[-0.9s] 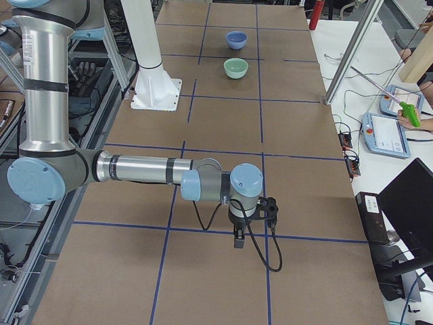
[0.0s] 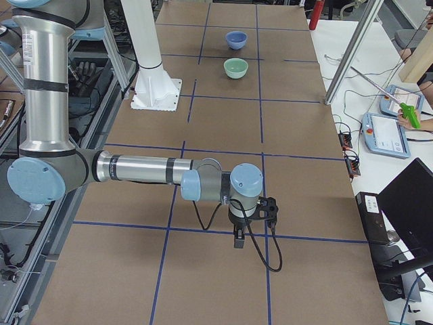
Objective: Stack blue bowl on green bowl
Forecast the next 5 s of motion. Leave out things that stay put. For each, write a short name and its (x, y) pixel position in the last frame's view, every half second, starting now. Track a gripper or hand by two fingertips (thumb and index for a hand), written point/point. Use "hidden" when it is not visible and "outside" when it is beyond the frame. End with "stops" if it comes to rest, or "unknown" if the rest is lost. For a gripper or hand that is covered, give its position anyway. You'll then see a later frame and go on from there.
blue bowl: (236, 40) (236, 40) (236, 40) (236, 40) (236, 40) (236, 40) (237, 33) (240, 20) (241, 20) (241, 30) (241, 40)
left gripper: outside outside (243, 14)/(243, 12) (239, 26)/(239, 23) (235, 35)/(235, 32) (234, 36)/(234, 33) (236, 28)/(236, 27) (240, 15)/(240, 14) (241, 15)/(241, 14) (239, 25)/(239, 24) (238, 35)/(238, 33)
human hand: (401, 111)/(398, 116) (407, 110)/(398, 116) (413, 109)/(399, 115) outside outside outside outside outside outside outside outside

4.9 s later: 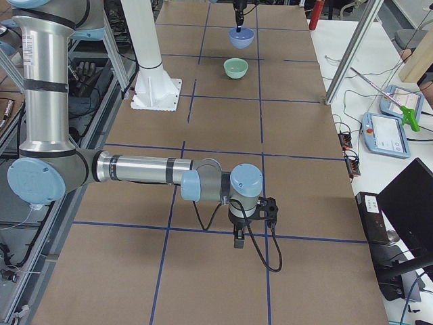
blue bowl: (241, 37) (240, 47) (239, 56) (236, 63) stops
left gripper: (238, 32)/(238, 30) (238, 42)/(238, 40) (238, 49)/(238, 47) (239, 50)/(239, 47) outside outside outside outside outside outside outside

